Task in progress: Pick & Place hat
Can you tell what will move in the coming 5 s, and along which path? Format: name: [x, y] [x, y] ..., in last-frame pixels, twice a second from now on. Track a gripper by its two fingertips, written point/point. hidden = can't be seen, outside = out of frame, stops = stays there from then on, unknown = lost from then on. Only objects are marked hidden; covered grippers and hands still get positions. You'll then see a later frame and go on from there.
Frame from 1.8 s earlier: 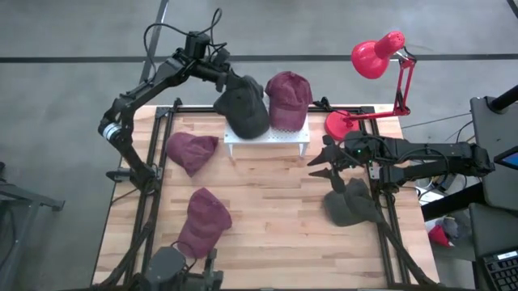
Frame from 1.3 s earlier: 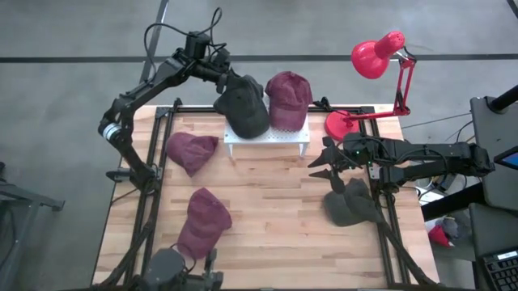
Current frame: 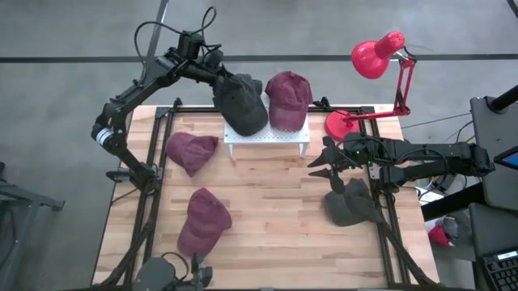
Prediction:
robot's left gripper: [240, 80]/[242, 86] [232, 78]/[237, 85] [235, 77]/[240, 87] [245, 80]/[247, 92] [246, 79]/[247, 92] [251, 80]/[251, 93] [240, 72]/[244, 84] [227, 83]/[234, 95] [217, 129]/[221, 142] [205, 173]/[208, 185] [207, 193]/[207, 206]
robot's right gripper: [308, 175]/[307, 168] [308, 175]/[307, 168] [308, 175]/[307, 168] [308, 175]/[307, 168] [308, 174]/[307, 168] [308, 175]/[307, 168] [308, 174]/[307, 168] [307, 164]/[307, 156] [309, 168]/[311, 158] [291, 193]/[293, 183] [254, 209]/[254, 199]

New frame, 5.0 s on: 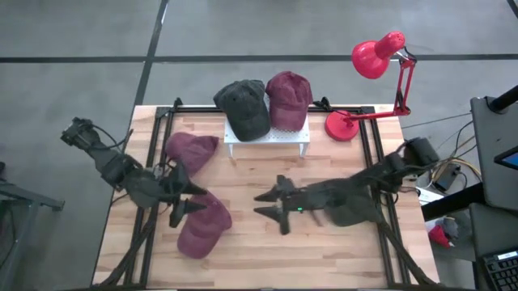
maroon cap: [203, 223] [203, 223] [203, 223] [203, 223] [203, 222] [202, 224] [201, 227] [229, 216] [264, 203] [278, 195] [272, 196]
robot's left gripper: [207, 193]/[207, 206] [202, 201]/[201, 213] [196, 197]/[193, 210] [195, 199]/[193, 212] [195, 199]/[193, 212] [195, 200]/[193, 213] [196, 200]/[193, 213] [198, 185]/[199, 197] [203, 176]/[207, 185] [210, 178]/[213, 179] [217, 188]/[218, 188]
robot's right gripper: [254, 209]/[254, 199] [222, 209]/[225, 201] [214, 211]/[217, 202] [214, 212]/[217, 203] [215, 206]/[218, 196] [220, 213]/[222, 204] [215, 217]/[215, 216] [226, 216]/[226, 216] [263, 204]/[263, 204] [282, 194]/[281, 194] [281, 195]/[280, 195]

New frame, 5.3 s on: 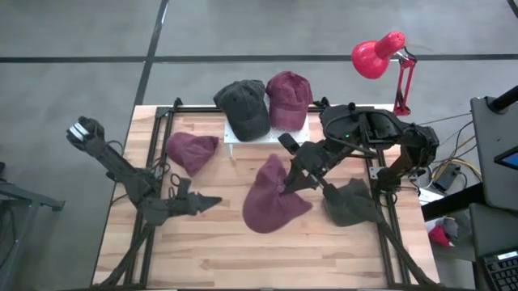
maroon cap: [274, 197] [274, 200] [274, 208] [270, 206] [261, 195] [262, 187] [265, 183] [263, 175] [241, 159] [190, 143] [175, 146]
robot's left gripper: [221, 200]/[222, 199] [237, 211]/[233, 213] [250, 222]/[246, 225] [251, 228]/[245, 234] [251, 227]/[251, 228] [254, 216]/[254, 216] [254, 215]/[254, 215] [252, 211]/[252, 211] [240, 195]/[240, 195] [206, 182]/[205, 183] [205, 184]/[204, 184]
robot's right gripper: [280, 196]/[280, 195] [278, 200]/[278, 200] [278, 203]/[278, 203] [277, 209]/[277, 209] [280, 208]/[276, 201] [284, 196]/[279, 186] [285, 195]/[281, 186] [283, 166]/[281, 154] [285, 182]/[281, 165] [246, 209]/[243, 197] [221, 179]/[222, 170]

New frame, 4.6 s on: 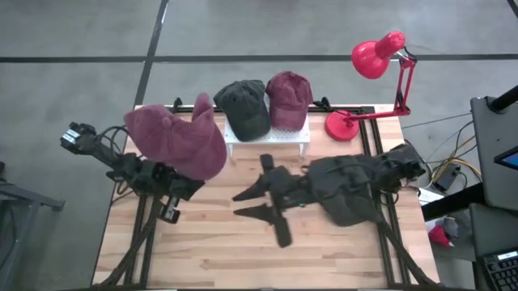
maroon cap: [178, 140] [174, 147] [169, 154] [171, 153] [199, 120] [240, 100] [288, 102] [288, 103] [287, 99] [287, 98] [290, 125]
robot's left gripper: [205, 182]/[204, 182] [205, 184]/[204, 184] [208, 177]/[208, 178] [214, 173]/[214, 174] [220, 171]/[220, 171] [221, 174]/[221, 174] [223, 176]/[223, 176] [224, 177]/[224, 178] [226, 179]/[226, 179] stops
robot's right gripper: [236, 210]/[235, 199] [220, 178]/[220, 169] [217, 174]/[217, 166] [216, 176]/[216, 176] [226, 161]/[226, 160] [272, 135]/[272, 134] [293, 145]/[293, 145] [292, 134]/[292, 134] [291, 126]/[291, 126] [287, 125]/[287, 125] [296, 138]/[296, 138]

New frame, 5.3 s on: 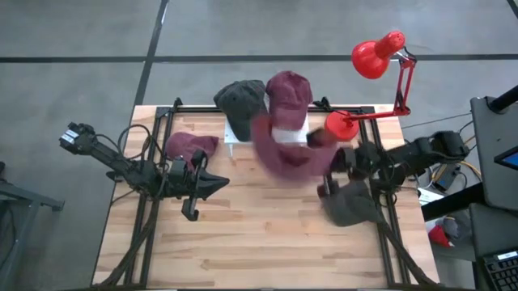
maroon cap: [291, 151] [297, 155] [292, 110] [285, 103] [270, 140] [249, 183] [244, 194] [238, 193] [233, 179] [233, 173] [229, 179]
robot's left gripper: [229, 181]/[229, 181] [228, 181]/[228, 181] [224, 182]/[224, 182] [227, 184]/[226, 184] [227, 187]/[227, 187] [187, 127]/[187, 127] [220, 109]/[220, 109] [248, 115]/[248, 115] [247, 133]/[247, 133] [232, 121]/[232, 121] [200, 87]/[200, 87]
robot's right gripper: [303, 169]/[302, 168] [312, 169]/[312, 169] [316, 162]/[316, 161] [299, 144]/[299, 143] [291, 173]/[291, 173] [285, 198]/[285, 198] [285, 208]/[285, 207] [280, 210]/[280, 209] [268, 182]/[268, 182] [269, 184]/[269, 184] [272, 187]/[272, 187]

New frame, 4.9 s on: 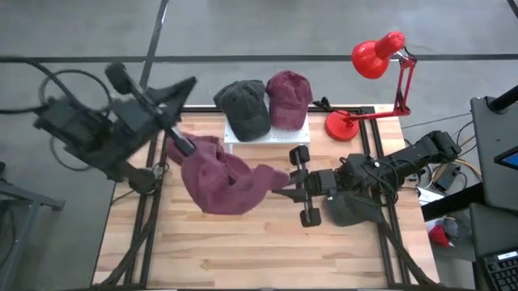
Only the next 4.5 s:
maroon cap: [228, 179] [231, 180] [238, 179] [241, 169] [251, 155] [261, 141] [270, 127] [272, 118] [274, 104] [284, 89]
robot's left gripper: [199, 82]/[199, 82] [227, 114]/[227, 114] [257, 142]/[257, 142] [231, 113]/[231, 113] [207, 90]/[208, 90] [212, 94]/[212, 94] stops
robot's right gripper: [272, 187]/[272, 187] [272, 188]/[272, 187] [272, 179]/[272, 179] [274, 181]/[274, 181] [290, 172]/[290, 171] [288, 163]/[288, 163] [288, 157]/[288, 157] [289, 145]/[289, 145] [288, 131]/[288, 130] [293, 119]/[293, 118]

